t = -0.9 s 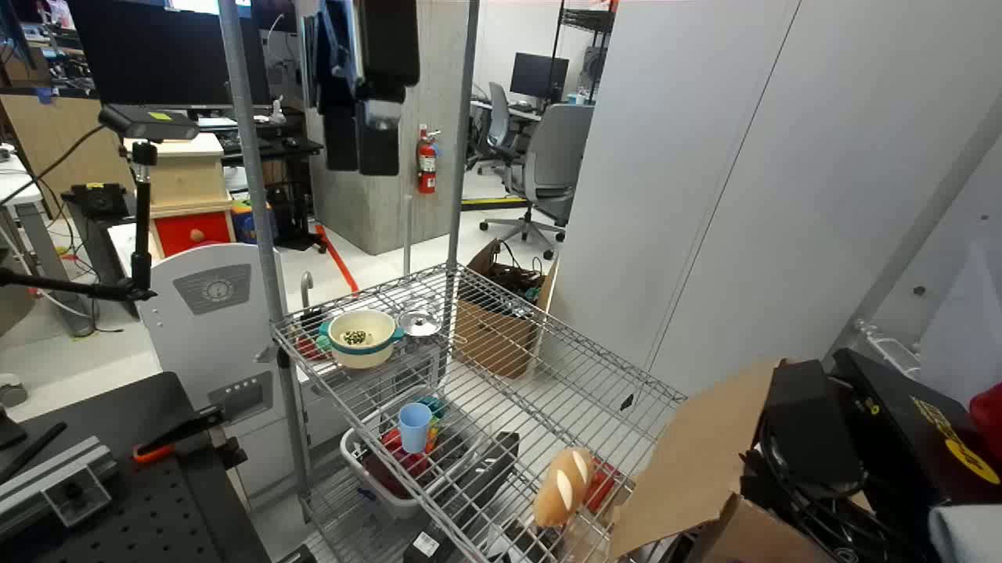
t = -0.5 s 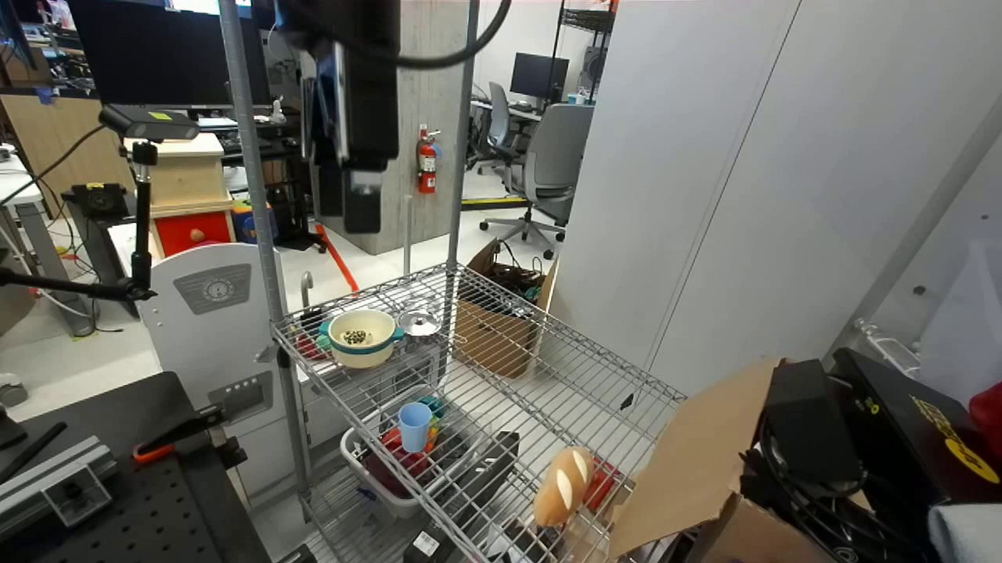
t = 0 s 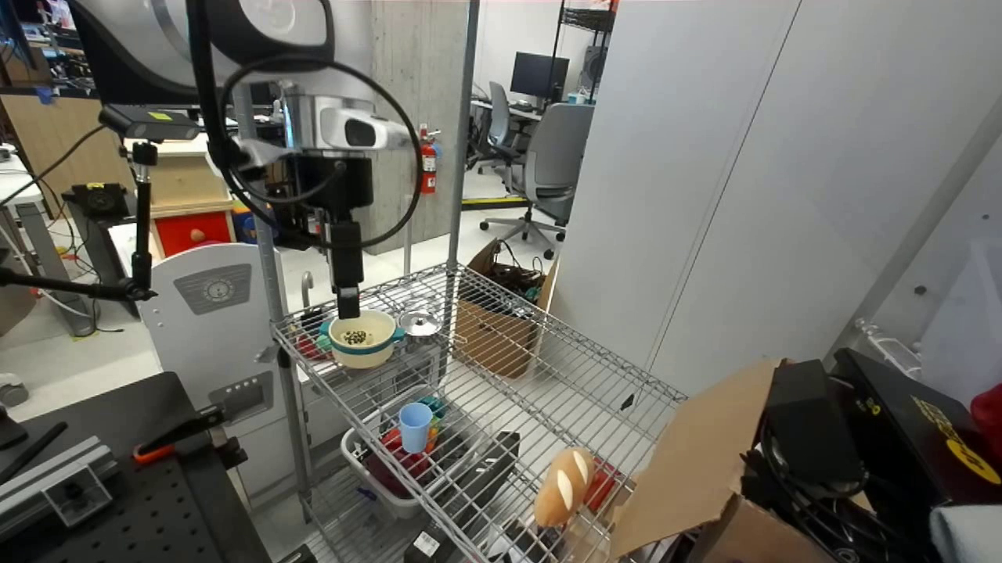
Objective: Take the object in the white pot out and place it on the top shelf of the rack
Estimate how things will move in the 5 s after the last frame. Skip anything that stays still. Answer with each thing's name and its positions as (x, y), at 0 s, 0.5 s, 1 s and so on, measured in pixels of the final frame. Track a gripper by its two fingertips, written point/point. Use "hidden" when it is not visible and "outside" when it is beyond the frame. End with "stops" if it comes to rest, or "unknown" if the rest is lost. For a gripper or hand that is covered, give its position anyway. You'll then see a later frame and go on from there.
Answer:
small cream toy with dark spots: (355, 341) (355, 341) (355, 341) (355, 341) (355, 341) (355, 341) (355, 341) (348, 337) (343, 332) (348, 329) (349, 296)
gripper: (352, 316)/(344, 294) (373, 340)/(377, 317) (363, 317)/(372, 295) (362, 322)/(373, 299) (349, 321)/(357, 298) (354, 321)/(358, 298) (358, 327)/(360, 311) (351, 356)/(353, 338) (356, 351)/(356, 346) (361, 342)/(361, 340) (363, 304)/(363, 302)

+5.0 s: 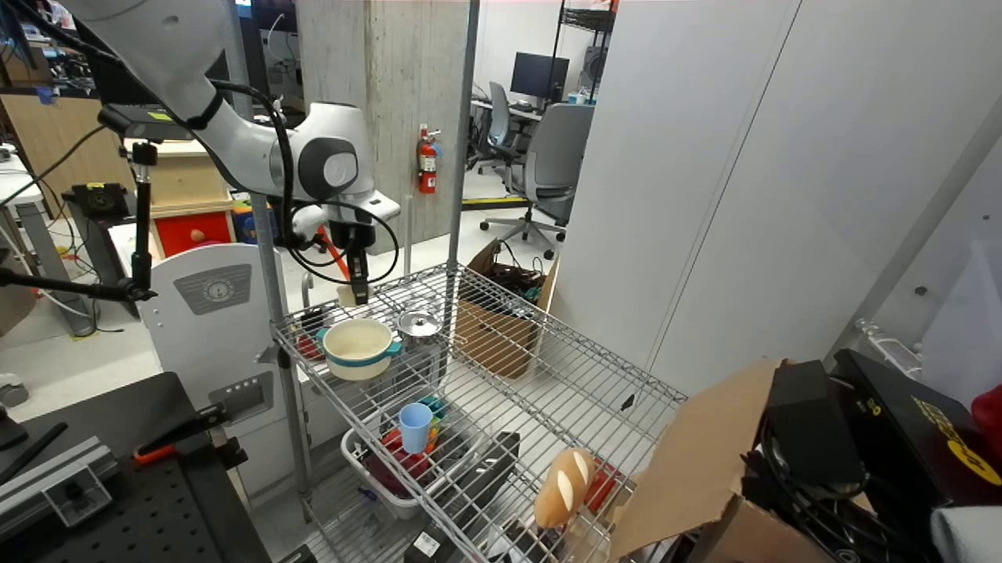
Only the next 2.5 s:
small cream toy with dark spots: (349, 296) (380, 297) (467, 421) (498, 458) (498, 452) (504, 444)
gripper: (363, 304)/(363, 302) (393, 304)/(392, 302) (483, 428)/(483, 425) (520, 482)/(521, 478) (520, 464)/(521, 456) (501, 441)/(506, 415)

